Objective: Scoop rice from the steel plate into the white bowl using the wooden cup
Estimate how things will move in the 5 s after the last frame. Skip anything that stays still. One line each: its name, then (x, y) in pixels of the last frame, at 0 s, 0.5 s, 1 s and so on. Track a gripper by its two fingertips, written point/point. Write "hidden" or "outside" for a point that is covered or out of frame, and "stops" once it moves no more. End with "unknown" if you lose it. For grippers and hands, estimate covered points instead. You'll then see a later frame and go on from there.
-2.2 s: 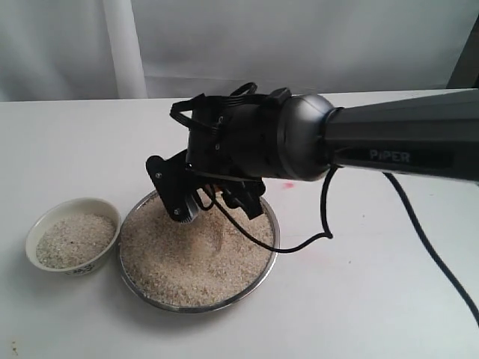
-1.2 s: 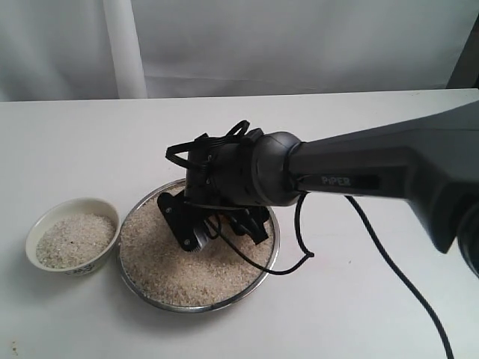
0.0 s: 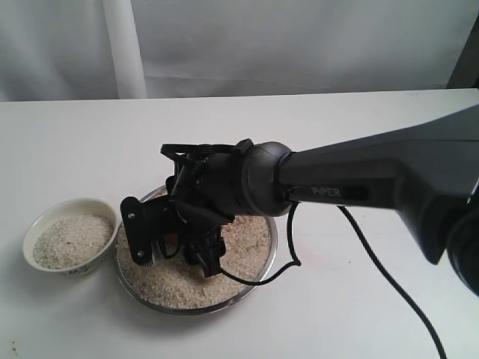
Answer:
wooden cup: (182, 229) (175, 230) (169, 232) (164, 223) (161, 207) (155, 189) (139, 160) hidden (78, 189) (76, 185) (74, 182)
robot's right gripper: (198, 248)/(185, 201) (190, 254)/(181, 206) (169, 261)/(171, 209) (162, 255)/(170, 204) (152, 239)/(165, 188) (147, 215)/(175, 169) (140, 201)/(172, 156) (96, 181)/(113, 127) (81, 199)/(81, 144) (96, 209)/(79, 159) (103, 205)/(73, 161)

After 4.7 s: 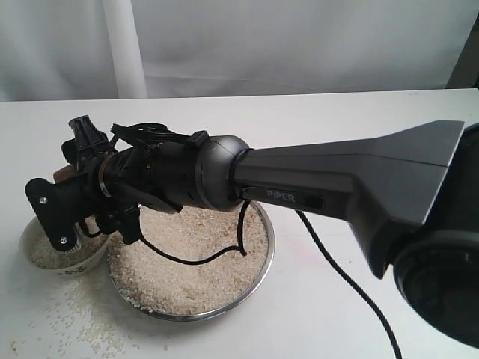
wooden cup: (76, 182) (73, 182) (69, 184) (65, 184) (64, 187) (58, 190) (62, 179) (124, 160) (200, 163) (216, 193) (213, 200)
robot's right gripper: (99, 207)/(76, 159) (102, 203)/(70, 160) (102, 198)/(63, 160) (99, 191)/(55, 156) (98, 187)/(49, 160) (93, 185)/(38, 164) (82, 188)/(54, 137) (144, 173)/(133, 113) (228, 165)/(200, 118) (233, 187)/(204, 150) (234, 194)/(205, 159)

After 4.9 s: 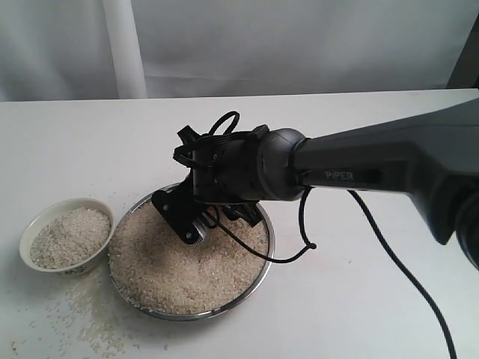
wooden cup: (213, 200) hidden (190, 224) (178, 233) (174, 229) hidden hidden (126, 155) hidden (70, 182) (72, 183)
robot's right gripper: (235, 193)/(206, 158) (223, 212)/(193, 177) (203, 233)/(179, 193) (189, 246)/(173, 201) (178, 251)/(174, 202) (171, 243)/(181, 195) (147, 219)/(170, 174) (124, 198)/(154, 152) (76, 163)/(89, 108) (89, 207)/(81, 154) (97, 207)/(73, 160)

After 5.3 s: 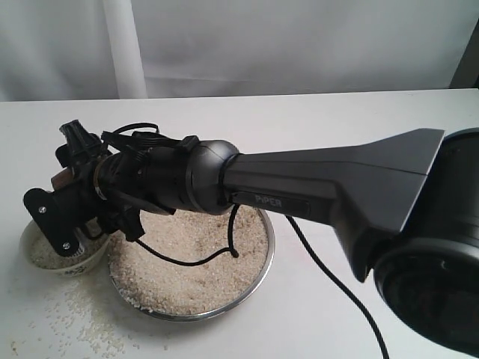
wooden cup: (73, 185) (70, 185) (64, 188) (59, 191) (53, 194) hidden hidden (153, 103) (319, 95) (370, 136) (368, 168)
robot's right gripper: (101, 206)/(73, 161) (101, 200)/(66, 160) (98, 199)/(57, 163) (99, 194)/(49, 168) (89, 188)/(34, 166) (82, 197)/(38, 161) (15, 160)/(34, 97) (138, 138)/(167, 76) (287, 117)/(340, 75) (336, 154)/(389, 136) (333, 172)/(383, 156)

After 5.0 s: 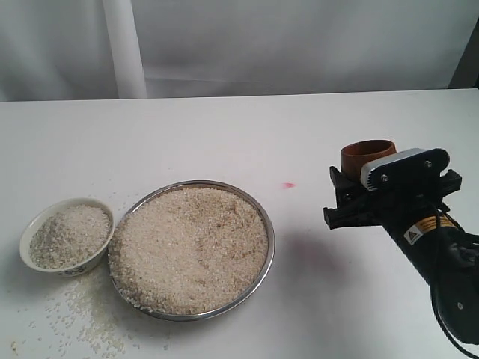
wooden cup: (368, 168) (363, 191) (362, 204) (362, 218) (362, 221) (369, 225) (376, 229) stops
robot's right gripper: (333, 172)/(383, 156) (332, 197)/(379, 180) (332, 209)/(377, 192) (332, 223)/(377, 205) (332, 226)/(377, 208) (329, 227)/(380, 207) (336, 224)/(389, 203) (334, 187)/(392, 172) (407, 135)/(434, 132) outside outside

